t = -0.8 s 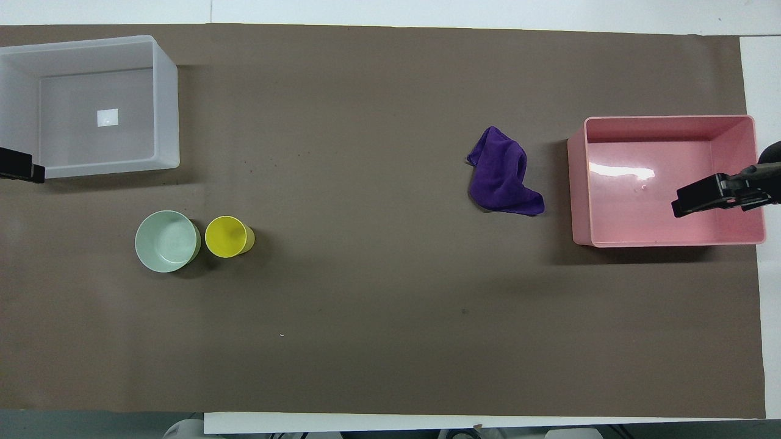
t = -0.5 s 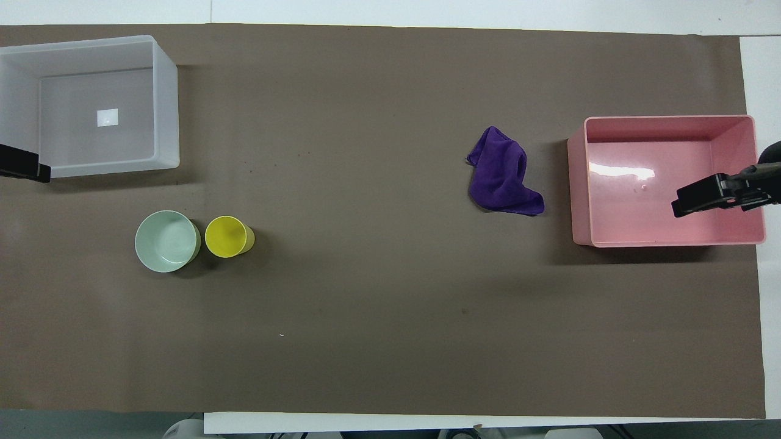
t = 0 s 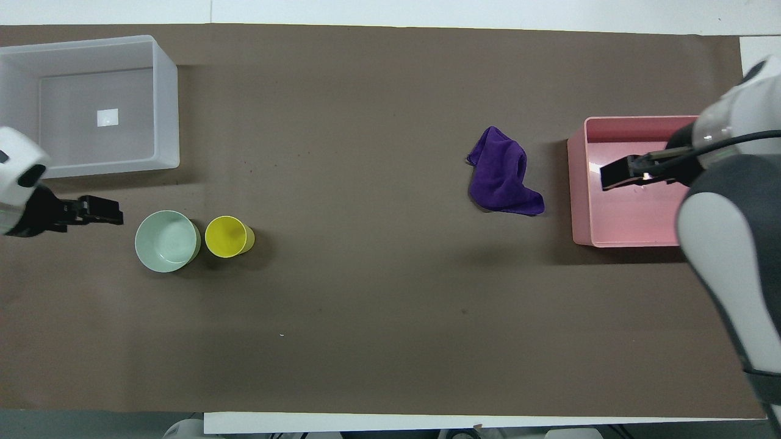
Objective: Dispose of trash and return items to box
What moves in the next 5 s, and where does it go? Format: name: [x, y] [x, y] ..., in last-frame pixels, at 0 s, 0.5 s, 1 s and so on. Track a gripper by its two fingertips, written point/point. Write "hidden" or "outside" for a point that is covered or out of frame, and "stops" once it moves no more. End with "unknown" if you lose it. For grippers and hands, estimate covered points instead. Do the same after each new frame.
mint green bowl: [167, 241] [168, 242] [176, 247] [121, 212] [86, 114] [97, 106] [110, 114] stops
yellow cup: [229, 237] [229, 237] [229, 237] [229, 237] [229, 237] [229, 237] [229, 237] [229, 237] [229, 237] [229, 237] [174, 183]
purple cloth: [503, 174] [503, 174] [503, 174] [516, 169] [591, 164] [682, 177] [679, 207] [658, 216] stops
robot's left gripper: [114, 216]/[60, 224] [164, 258]/[121, 266] [155, 254]/[150, 255] [87, 223]/[85, 223] [38, 114]/[36, 115] [72, 119]/[71, 119] [99, 118]/[77, 126] [109, 113]/[53, 122] [206, 221]/[156, 230] [218, 238]/[190, 245] [192, 207]/[191, 208]
robot's right gripper: [663, 177]/[604, 184] [551, 165]/[507, 174] [518, 171]/[499, 176] [515, 163]/[512, 163] [582, 152]/[579, 152] [712, 170]/[709, 170] [690, 206]/[686, 207] [698, 203]/[672, 206] [730, 196]/[676, 203] [741, 202]/[681, 208] [751, 199]/[688, 207]

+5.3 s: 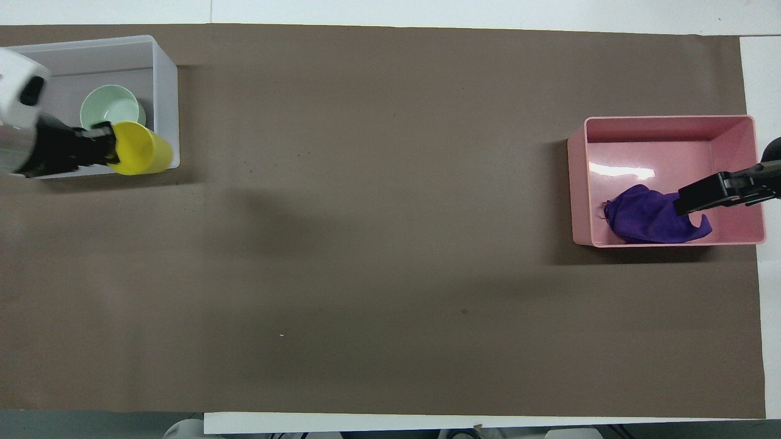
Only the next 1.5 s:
yellow cup: [139, 149] [66, 90] [106, 107] [104, 109]
robot's left gripper: [102, 152]/[101, 153] [36, 95]/[35, 96] [84, 106]/[75, 111] [26, 101]/outside

